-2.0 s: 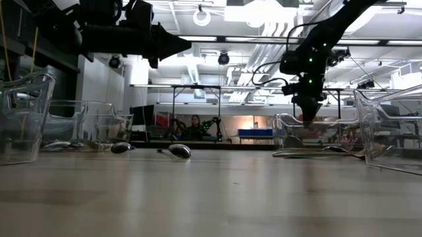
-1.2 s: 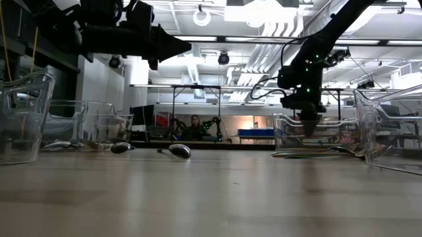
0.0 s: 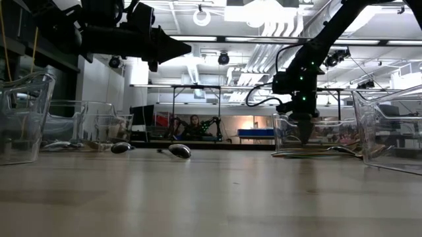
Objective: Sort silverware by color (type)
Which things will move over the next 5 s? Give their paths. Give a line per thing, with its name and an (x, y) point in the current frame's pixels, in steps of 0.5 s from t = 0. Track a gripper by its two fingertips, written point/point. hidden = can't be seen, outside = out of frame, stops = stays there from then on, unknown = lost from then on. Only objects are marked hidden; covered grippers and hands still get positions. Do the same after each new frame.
robot's left gripper: (191, 50)/(192, 49) (191, 50)/(192, 49) (191, 50)/(192, 49) (191, 49)/(192, 49) (191, 49)/(192, 49) (191, 52)/(191, 52) (185, 44)/(185, 44) stops
robot's right gripper: (305, 143)/(305, 143) (305, 144)/(305, 143) (304, 144)/(305, 142) (299, 104)/(300, 103) (293, 60)/(295, 63) (262, 45)/(259, 51) (249, 22)/(246, 27) (247, 29)/(246, 35) (247, 30)/(245, 36) (243, 39)/(243, 39) (243, 40)/(243, 40)

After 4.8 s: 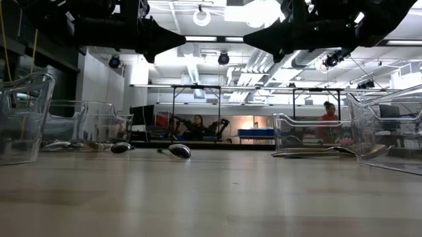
gold spoon: (171, 151) (171, 151) (171, 151) (171, 151) (171, 151) (171, 151) (171, 151) (169, 151) (164, 150) (160, 149) (160, 149)
silver spoon: (176, 151) (176, 151) (176, 151) (176, 151) (176, 151) (176, 151) (176, 151) (173, 151) (166, 151) (161, 151) (161, 151)
robot's left gripper: (186, 41)/(186, 41) (186, 47)/(186, 43) (185, 52)/(186, 45) (179, 61)/(186, 55) (178, 104)/(189, 102) (175, 135)/(187, 134) (171, 138)/(184, 137) (169, 150)/(182, 149) (170, 152)/(176, 152) (173, 152)/(173, 152) (174, 151)/(175, 151)

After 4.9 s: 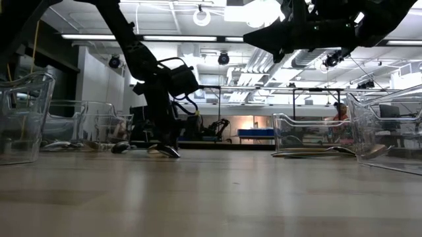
gold spoon: (160, 149) (160, 149) (160, 149) (160, 149) (162, 140) (163, 104) (157, 53) (142, 34) (137, 31) stops
robot's left gripper: (174, 151)/(174, 151) (174, 151)/(175, 151) (174, 151)/(175, 151) (174, 152)/(175, 151) (175, 150)/(176, 150) (184, 105)/(184, 105) (177, 39)/(177, 39) (160, 12)/(160, 11) (156, 2)/(156, 1) stops

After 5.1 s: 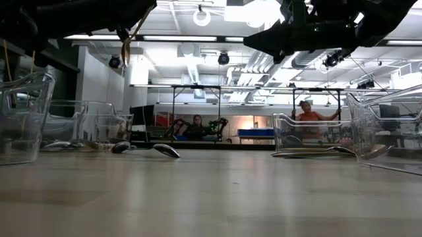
gold spoon: (137, 31) (137, 31) (138, 31) (163, 37) (188, 43) (198, 45) (198, 44) (198, 44) (198, 44) (198, 44) (210, 43)
robot's left gripper: (157, 2)/(156, 2) (157, 2)/(156, 2) (157, 4)/(157, 3) (183, 16)/(183, 16) (213, 24)/(213, 24) (214, 24)/(214, 24) (214, 24)/(214, 23) (214, 24)/(214, 23) (214, 25)/(214, 22) (214, 32)/(215, 23) (209, 41)/(209, 28)
robot's right gripper: (243, 42)/(243, 42) (243, 42)/(243, 42) (243, 41)/(243, 41) (231, 48)/(231, 48) (216, 48)/(216, 49) (205, 34)/(206, 45) (200, 31)/(200, 40) (200, 36)/(200, 37) (200, 37)/(200, 37) (200, 37)/(200, 38) (202, 44)/(202, 44)

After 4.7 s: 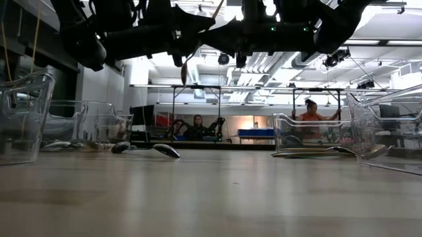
gold spoon: (198, 44) (217, 42) (235, 40) (254, 38) (277, 67) (295, 91) (301, 106) (313, 118) (323, 130) (327, 141) (326, 147)
robot's left gripper: (215, 34)/(215, 23) (196, 39)/(196, 27) (166, 29)/(165, 17) (159, 26)/(157, 15) stops
robot's right gripper: (200, 37)/(200, 38) (204, 54)/(204, 54) (227, 49)/(227, 49) (254, 32)/(254, 33) (261, 59)/(261, 59) (291, 81)/(292, 81) (299, 102)/(299, 102) (309, 120)/(309, 120) (318, 123)/(318, 123) (329, 142)/(329, 142) (325, 146)/(325, 145)

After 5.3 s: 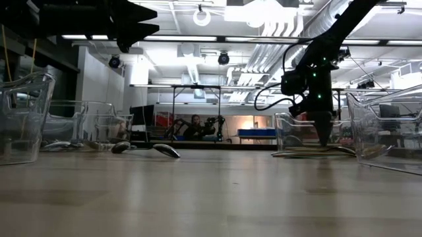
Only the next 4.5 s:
robot's right gripper: (325, 146)/(325, 146) (326, 147)/(326, 145) (330, 132)/(331, 130) (288, 83)/(288, 88) (274, 39)/(271, 46) (266, 49)/(264, 55) (266, 48)/(264, 55) (266, 49)/(264, 56) (275, 93)/(278, 98) (307, 124)/(309, 126)

